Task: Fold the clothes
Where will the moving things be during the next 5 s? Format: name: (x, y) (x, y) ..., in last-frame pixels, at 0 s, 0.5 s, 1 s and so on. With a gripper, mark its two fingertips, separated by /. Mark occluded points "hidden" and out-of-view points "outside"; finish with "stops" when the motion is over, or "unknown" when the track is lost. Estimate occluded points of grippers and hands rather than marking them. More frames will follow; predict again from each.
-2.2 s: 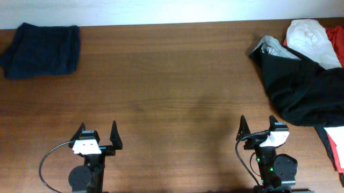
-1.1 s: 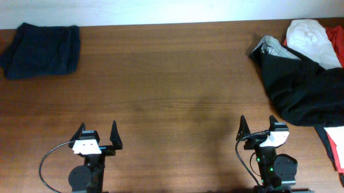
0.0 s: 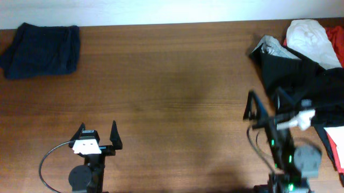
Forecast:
black shorts: (302, 86) (302, 86) (301, 85) (300, 84) (240, 76) (157, 97) (157, 97) (157, 97) (157, 97) (166, 98) (175, 100)
robot's left gripper: (84, 124)/(113, 122) (84, 124)/(113, 122) (84, 124)/(113, 122) (84, 124)/(113, 122) (84, 124)/(113, 122) (84, 124)/(113, 122) (84, 124)/(113, 122) (86, 123)/(114, 122) (86, 123)/(114, 122) (86, 123)/(115, 122) (107, 117)/(134, 127)
robot's right gripper: (253, 89)/(278, 87) (280, 40)/(310, 44) (296, 64)/(318, 73) (305, 64)/(305, 64) (160, 35)/(161, 35) (145, 57)/(171, 49) (195, 71)/(226, 71) (180, 132)/(205, 132) (182, 137)/(202, 139) (211, 138)/(211, 138) (234, 126)/(234, 126)

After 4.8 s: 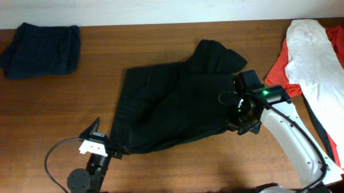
black shorts: (175, 100) (175, 100) (175, 100) (176, 98) (175, 95) (161, 107) (162, 77) (161, 67) (164, 90) (171, 108) (169, 110)
robot's left gripper: (99, 118)/(127, 125) (98, 104)/(125, 108) (94, 141)/(118, 130) (114, 142)/(116, 141) (96, 92)/(96, 92) (75, 50)/(75, 50) outside (87, 65)/(87, 65) (105, 106)/(105, 106) (97, 110)/(123, 105) (119, 107)/(119, 107)
robot's right gripper: (233, 126)/(234, 127) (234, 126)/(235, 126) (235, 125)/(236, 126) (235, 125)/(237, 125) (249, 92)/(249, 92) (262, 47)/(262, 47) outside (220, 78)/(221, 78) (252, 106)/(255, 107) (236, 105)/(267, 112) (236, 102)/(243, 104)

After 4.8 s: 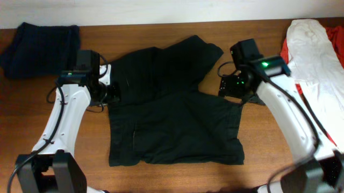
black shorts: (171, 108) (166, 112) (160, 116) (158, 117) (158, 117) (158, 117) (166, 119) (174, 121) (174, 121) (167, 117) (157, 110)
robot's left gripper: (113, 100)/(120, 99) (125, 115)/(125, 115) (119, 126)/(119, 126) (85, 118)/(104, 108) (84, 119)/(105, 108) (84, 119)/(104, 108) (84, 119)/(104, 107) (84, 109)/(104, 98) (135, 74)/(135, 74) (126, 76)/(127, 76) (77, 58)/(103, 48)
robot's right gripper: (225, 93)/(252, 98) (234, 108)/(234, 108) (234, 110)/(234, 110) (229, 73)/(250, 81) (206, 61)/(223, 64) (210, 65)/(218, 66) (229, 72)/(229, 72) (248, 87)/(261, 92) (224, 64)/(224, 64) (223, 73)/(224, 73) (239, 38)/(265, 44)

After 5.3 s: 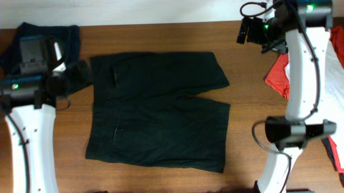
black shorts: (157, 110) (157, 110) (158, 110) (163, 108) (169, 106) (172, 104) (172, 104) (175, 113) (183, 109) (180, 103) (173, 99)
robot's left gripper: (59, 86)/(89, 73) (64, 123)/(91, 108) (65, 123)/(91, 108) (66, 123)/(92, 107) (106, 145)/(129, 134) (115, 167)/(138, 156) (134, 167)/(134, 167) (120, 164)/(120, 164) (116, 141)/(116, 141) (116, 109)/(116, 109) (107, 100)/(107, 100)
robot's right gripper: (237, 40)/(266, 47) (214, 130)/(242, 133) (208, 161)/(229, 169) (223, 160)/(223, 160) (254, 138)/(255, 138) (253, 137)/(254, 137) (253, 136)/(253, 137) (265, 135)/(266, 136) (276, 111)/(277, 111) (240, 66)/(241, 66) (225, 54)/(226, 54)

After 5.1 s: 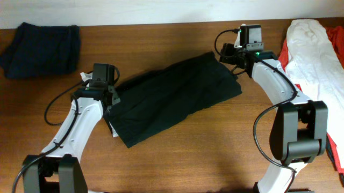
black shorts: (171, 98) (171, 98) (166, 109) (162, 115) (160, 116) (160, 114) (160, 110) (158, 109) (159, 110) (162, 112) (157, 111)
robot's left gripper: (100, 101)/(104, 99) (123, 102)/(124, 102) (128, 112)/(128, 112) (97, 117)/(112, 112) (90, 117)/(116, 108) (91, 117)/(115, 109) (121, 106)/(121, 106) (116, 109)/(116, 109) (74, 85)/(74, 85) (128, 119)/(128, 119) (116, 118)/(116, 118)
robot's right gripper: (221, 51)/(236, 55) (226, 64)/(231, 64) (226, 87)/(226, 87) (225, 101)/(246, 106) (200, 85)/(215, 91) (203, 67)/(203, 67) (210, 80)/(214, 82) (195, 105)/(197, 105) (207, 114)/(207, 114) (189, 88)/(189, 88) (173, 96)/(174, 96)

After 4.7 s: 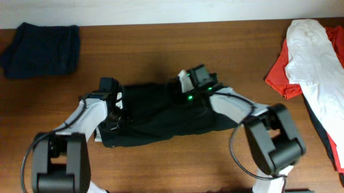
black shorts: (162, 112) (154, 111) (162, 112) (163, 111) (163, 110) (164, 106) (168, 106) (162, 103) (154, 102) (152, 102) (177, 105)
robot's left gripper: (128, 124)/(128, 124) (96, 124)/(96, 124) (128, 100)/(128, 100) (116, 87)/(116, 87) (111, 101)/(113, 101) (111, 110)/(113, 109) (118, 98)/(118, 98) (123, 100)/(123, 100) (99, 101)/(99, 101) (80, 107)/(102, 97) (81, 108)/(104, 98)
robot's right gripper: (171, 104)/(171, 104) (190, 98)/(191, 98) (173, 90)/(175, 90) (186, 89)/(193, 89) (158, 107)/(169, 98) (166, 94)/(176, 85) (210, 83)/(220, 82) (194, 91)/(203, 91) (235, 75)/(245, 76) (204, 94)/(224, 93) (231, 110)/(231, 110)

